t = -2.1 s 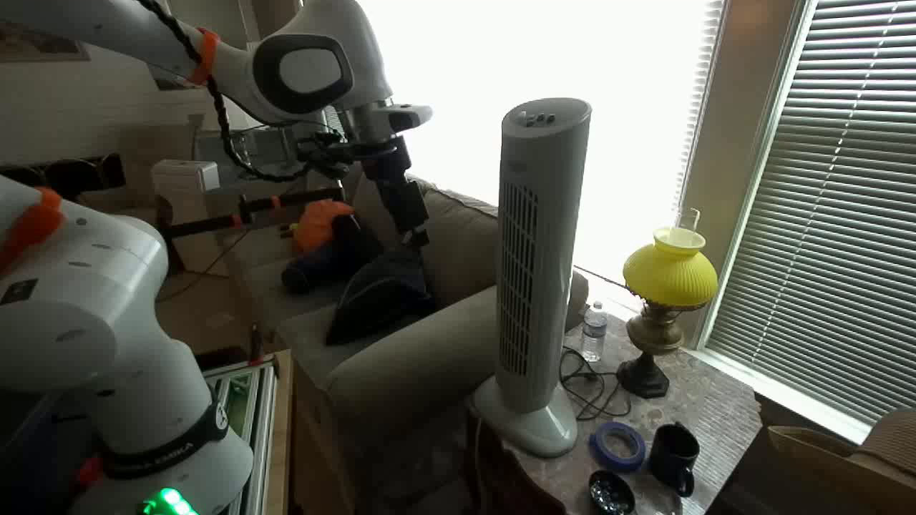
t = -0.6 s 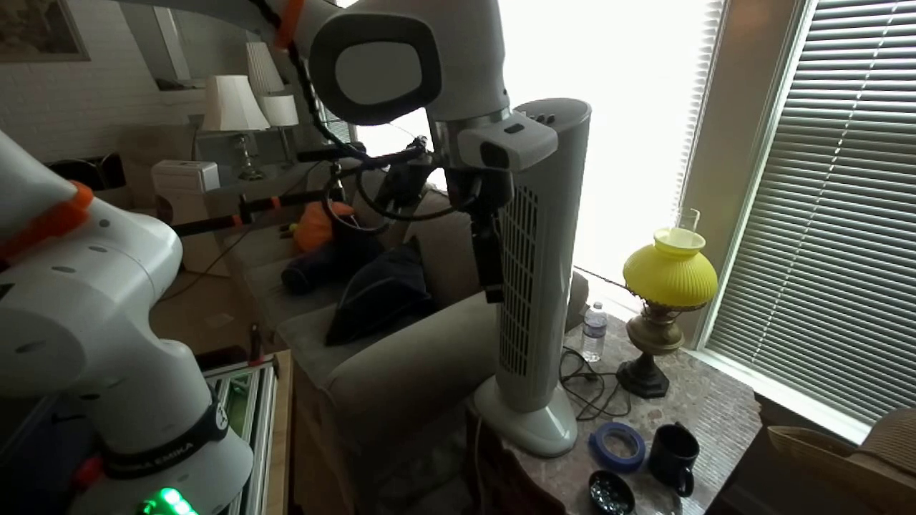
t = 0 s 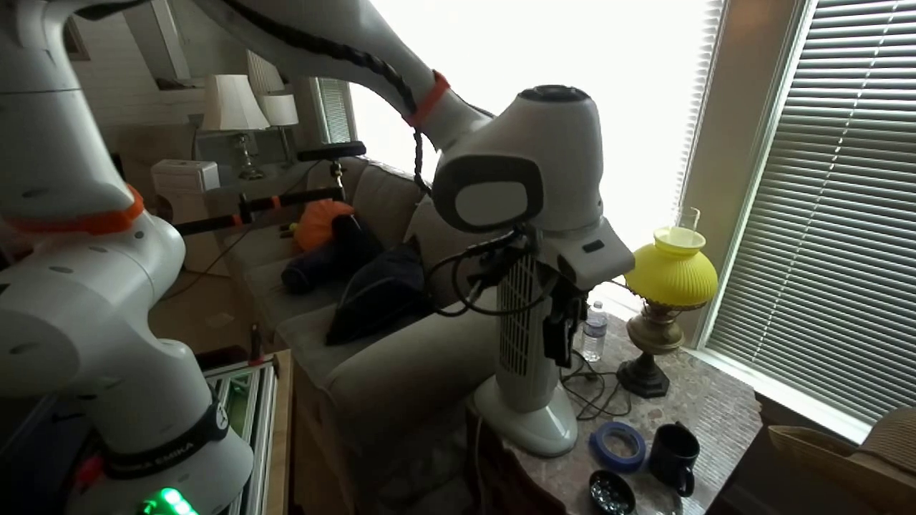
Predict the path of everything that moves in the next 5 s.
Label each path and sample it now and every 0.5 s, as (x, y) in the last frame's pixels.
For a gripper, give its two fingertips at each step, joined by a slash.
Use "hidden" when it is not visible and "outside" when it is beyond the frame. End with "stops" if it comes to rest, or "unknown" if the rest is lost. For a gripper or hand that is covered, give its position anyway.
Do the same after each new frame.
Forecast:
gripper: (565, 365)/(578, 321) (601, 420)/(630, 382) (607, 428)/(638, 391) (608, 429)/(639, 392) (630, 434)/(664, 402) (639, 453)/(671, 423) (629, 485)/(662, 456) (633, 504)/(663, 473) outside/(661, 495) stops

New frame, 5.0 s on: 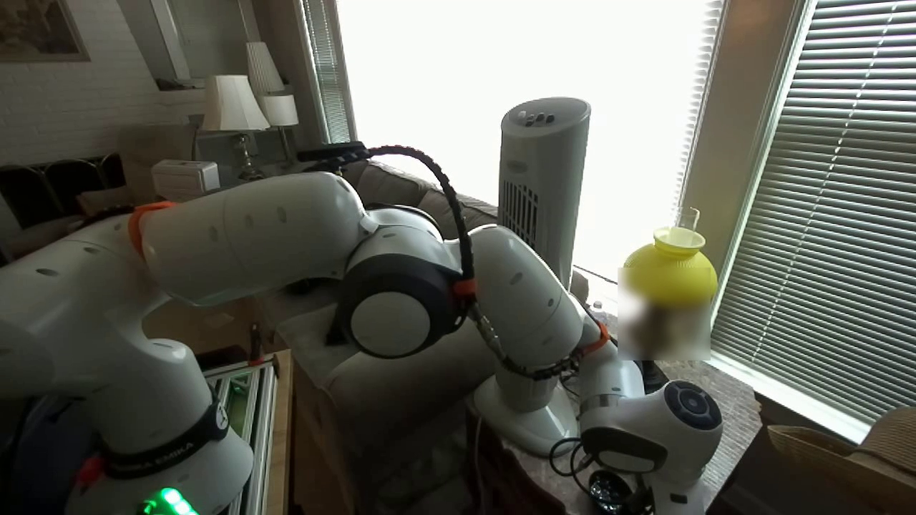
small glossy black bowl: (611, 494) (611, 494) (611, 494) (611, 494) (611, 494) (611, 494) (611, 493) (610, 493) (610, 492) (613, 489) (618, 476)
gripper: outside/(661, 494) outside/(651, 494) outside/(647, 504) outside/(644, 511) outside/(643, 514) outside outside outside outside outside (647, 514)/(654, 506)

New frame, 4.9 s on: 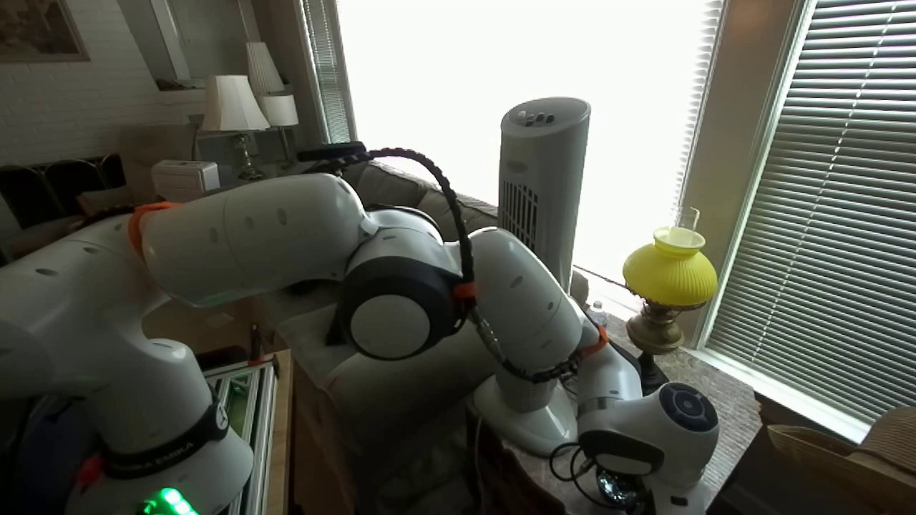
small glossy black bowl: (618, 481) (619, 465) (619, 450) (621, 437) (626, 432) (630, 427) (631, 421) (629, 415) (624, 415) (625, 415) hidden
gripper: outside/(653, 511) (647, 495)/(654, 488) (646, 471)/(653, 465) (645, 469)/(652, 464) (648, 464)/(655, 459) (657, 457)/(665, 451) (654, 450)/(661, 443) (653, 447)/(659, 440) (646, 445)/(652, 438) stops

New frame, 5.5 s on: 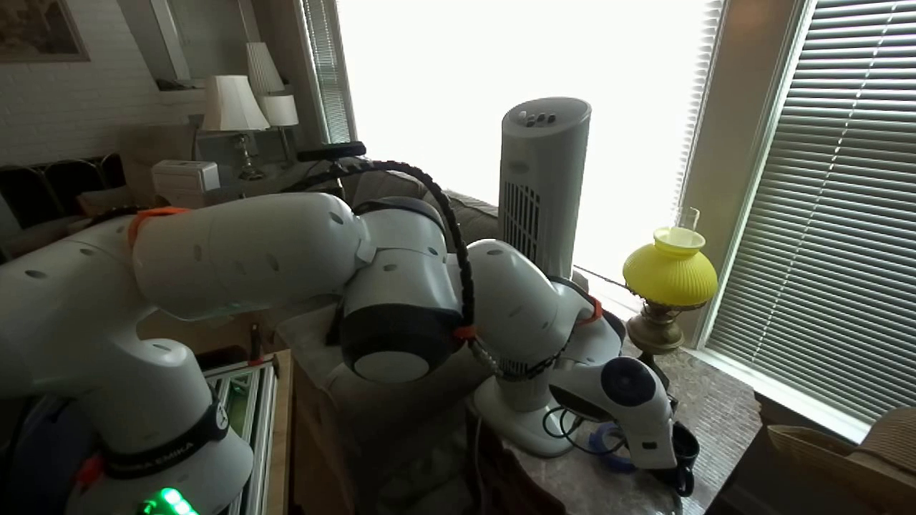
gripper: (654, 439)/(660, 430) (656, 434)/(662, 426) (659, 440)/(665, 431) (657, 442)/(663, 433) (661, 445)/(665, 436) (659, 427)/(662, 417) (665, 417)/(668, 407) (665, 416)/(667, 406) (662, 428)/(664, 417) (649, 429)/(651, 418) (645, 437)/(647, 427)

